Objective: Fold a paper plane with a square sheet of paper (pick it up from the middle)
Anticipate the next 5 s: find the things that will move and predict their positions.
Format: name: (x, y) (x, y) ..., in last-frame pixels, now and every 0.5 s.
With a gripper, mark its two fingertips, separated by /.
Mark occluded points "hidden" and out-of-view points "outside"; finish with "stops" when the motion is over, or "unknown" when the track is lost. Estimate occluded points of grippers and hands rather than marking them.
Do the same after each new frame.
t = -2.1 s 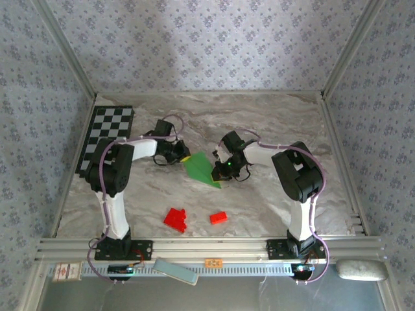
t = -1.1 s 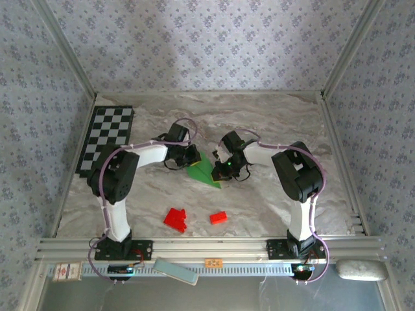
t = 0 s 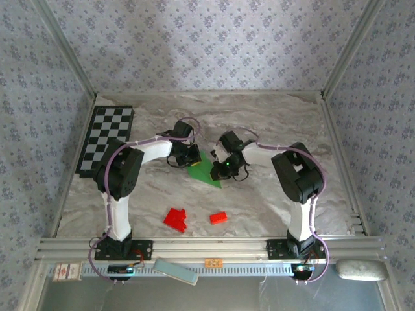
green folded paper: (200, 168) (200, 168) (200, 168) (199, 167) (197, 155) (194, 138) (193, 132) (191, 128) (189, 132) (171, 137) (170, 144)
robot's left gripper: (198, 163)/(198, 162) (198, 162)/(199, 162) (187, 151)/(195, 146) (179, 162)/(186, 155) (179, 157)/(185, 147) (192, 140)/(195, 134) (196, 136)/(198, 132) (197, 130)/(197, 129) (191, 134)/(192, 134) (176, 140)/(177, 140) (170, 151)/(171, 151)
robot's right gripper: (213, 180)/(214, 180) (224, 187)/(225, 187) (212, 169)/(216, 169) (210, 171)/(213, 172) (206, 156)/(207, 156) (202, 142)/(202, 142) (202, 137)/(202, 137) (201, 134)/(201, 135) (215, 134)/(218, 138) (230, 141)/(237, 144) (234, 144)/(241, 146)

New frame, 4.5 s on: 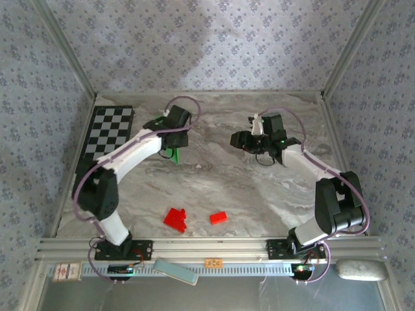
green folded paper: (171, 137) (170, 144) (169, 152) (173, 155) (178, 159) (176, 159) (196, 161) (211, 164) (211, 162) stops
robot's left gripper: (177, 140)/(178, 140) (170, 151)/(171, 151) (171, 156)/(175, 156) (182, 158)/(192, 157) (176, 163)/(182, 161) (166, 162)/(169, 160) (188, 165)/(190, 164) (204, 167)/(205, 166) (201, 167)/(203, 166) (202, 170)/(202, 170) (202, 170)/(202, 170)
robot's right gripper: (230, 141)/(236, 144) (234, 144)/(241, 146) (234, 144)/(241, 147) (235, 143)/(242, 147) (232, 146)/(240, 150) (227, 150)/(235, 153) (222, 156)/(228, 159) (212, 166)/(214, 167) (213, 167)/(215, 167) (213, 163)/(217, 165) (220, 164)/(227, 168)

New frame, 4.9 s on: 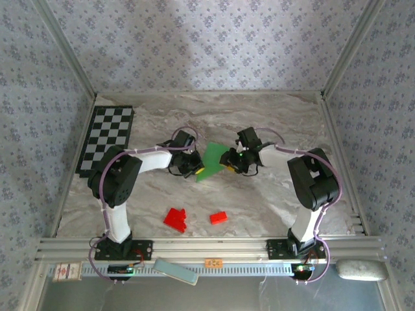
robot's left gripper: (202, 170)/(202, 170) (202, 169)/(202, 169) (202, 169)/(202, 169) (202, 169)/(202, 169) (197, 163)/(207, 160) (206, 164)/(218, 170) (210, 162)/(219, 170) (211, 166)/(217, 173) (211, 171)/(214, 175) (211, 172)/(212, 172) (211, 171)/(211, 171)
robot's right gripper: (221, 164)/(227, 167) (218, 165)/(224, 169) (215, 163)/(219, 167) (219, 160)/(220, 160) (222, 155)/(222, 155) (224, 158)/(225, 158) (224, 161)/(224, 161) (223, 161)/(224, 162) (222, 160)/(226, 167) (225, 159)/(231, 168) (228, 152)/(235, 160)

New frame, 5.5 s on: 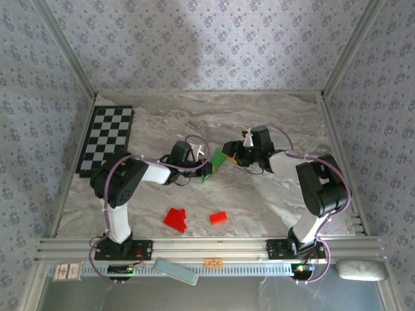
robot's left gripper: (214, 169)/(214, 169) (214, 168)/(214, 168) (214, 167)/(214, 167) (213, 167)/(214, 166) (212, 168)/(214, 167) (208, 171)/(210, 170) (204, 174)/(207, 173) (204, 175)/(207, 173) stops
robot's right gripper: (222, 151)/(228, 156) (214, 154)/(220, 159) (210, 154)/(216, 158) (209, 154)/(214, 158) (208, 156)/(214, 159) (207, 156)/(213, 160) (207, 156)/(213, 159) (207, 156)/(213, 159) (206, 155)/(213, 159) (206, 155)/(213, 159) (208, 150)/(214, 154)

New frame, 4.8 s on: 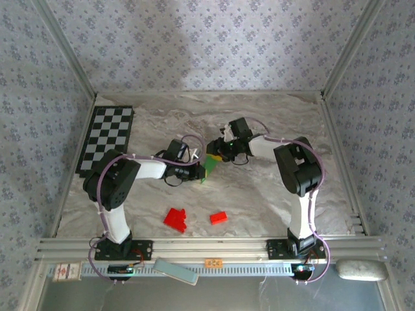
robot's left gripper: (205, 176)/(206, 176) (205, 176)/(206, 176) (205, 176)/(206, 176) (205, 176)/(206, 176) (205, 176)/(206, 176) (201, 173)/(202, 173) (208, 172)/(209, 172) (207, 174)/(208, 174) (207, 176)/(207, 176) (205, 179)/(205, 179) (201, 183)/(201, 183)
robot's right gripper: (206, 153)/(212, 156) (210, 158)/(215, 161) (204, 160)/(210, 162) (203, 161)/(208, 164) (203, 162)/(209, 164) (205, 162)/(210, 164) (206, 163)/(209, 164) (206, 163)/(209, 164) (207, 163)/(209, 164) (207, 164)/(209, 165) (207, 166)/(210, 168)

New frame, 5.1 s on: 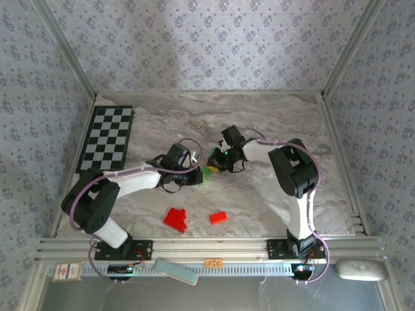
robot's left gripper: (203, 180)/(203, 180) (208, 175)/(208, 175) (206, 176)/(206, 176) (206, 176)/(206, 176) (206, 176)/(206, 176) (204, 171)/(209, 170) (169, 158)/(188, 152) (155, 166)/(176, 159) (155, 165)/(176, 159) (153, 165)/(173, 157) (151, 168)/(168, 156)
robot's right gripper: (208, 167)/(211, 168) (210, 167)/(212, 169) (211, 164)/(213, 166) (211, 167)/(214, 168) (228, 156)/(230, 157) (240, 147)/(244, 149) (216, 158)/(227, 160) (213, 164)/(224, 166) (218, 166)/(226, 167) (224, 164)/(224, 164) (210, 146)/(211, 146)

